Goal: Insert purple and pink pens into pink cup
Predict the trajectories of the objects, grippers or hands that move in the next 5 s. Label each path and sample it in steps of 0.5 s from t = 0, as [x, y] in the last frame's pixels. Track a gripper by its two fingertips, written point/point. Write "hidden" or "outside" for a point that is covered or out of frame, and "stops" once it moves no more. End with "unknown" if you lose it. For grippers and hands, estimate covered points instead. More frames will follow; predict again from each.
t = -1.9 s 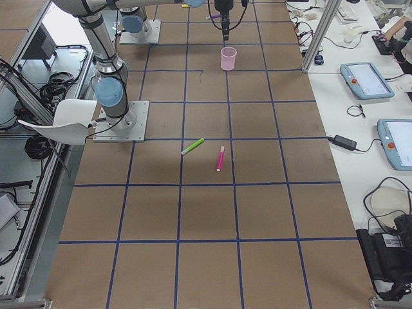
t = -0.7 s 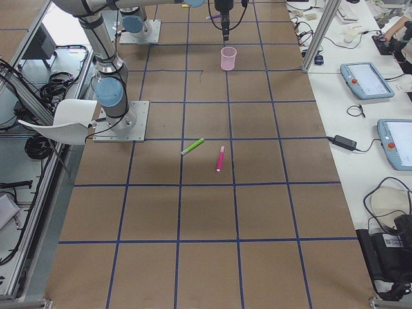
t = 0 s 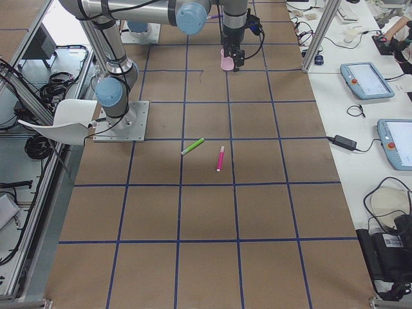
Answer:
pink pen: [220, 158] [220, 158] [220, 158] hidden hidden hidden hidden hidden hidden hidden [236, 39]
left gripper: [236, 71]/[230, 65] [232, 101]/[224, 97] [227, 131]/[219, 129] [225, 151]/[216, 149] [225, 159]/[216, 158] [223, 160]/[218, 159] [223, 155]/[219, 154] [224, 148]/[219, 147] [224, 141]/[220, 140] [232, 90]/[228, 90] [238, 44]/[234, 44]
right gripper: outside outside [228, 6]/[228, 3] [228, 8]/[227, 5] [227, 13]/[226, 10] [226, 17]/[224, 13] [225, 17]/[224, 14] [224, 17]/[223, 14] [223, 16]/[223, 14] outside outside

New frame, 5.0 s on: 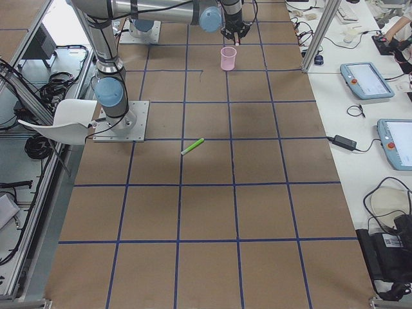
pink pen: [236, 39] [229, 42] [228, 46] [227, 51] [227, 55] stops
purple pen: hidden hidden hidden [234, 4] [236, 5] [240, 8] [244, 13] [249, 17] [245, 26] [240, 35] [236, 41]
left gripper: [239, 44]/[235, 44] [231, 43]/[227, 44] [230, 46]/[226, 47] [230, 48]/[225, 49] [231, 48]/[223, 49] [234, 48]/[225, 49] [238, 48]/[228, 48] [241, 48]/[231, 47] [237, 47]/[230, 45] [231, 47]/[227, 44] [227, 47]/[225, 44]
right gripper: outside outside outside [241, 2]/[241, 0] [243, 3]/[242, 1] [246, 6]/[245, 4] [250, 10]/[249, 8] [254, 15]/[253, 13] [251, 23]/[249, 21] [246, 31]/[245, 29] [242, 37]/[241, 35]

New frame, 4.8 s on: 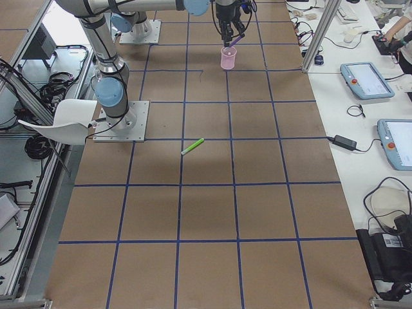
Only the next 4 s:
purple pen: [236, 41] [235, 42] [234, 43] [232, 49] [229, 54] stops

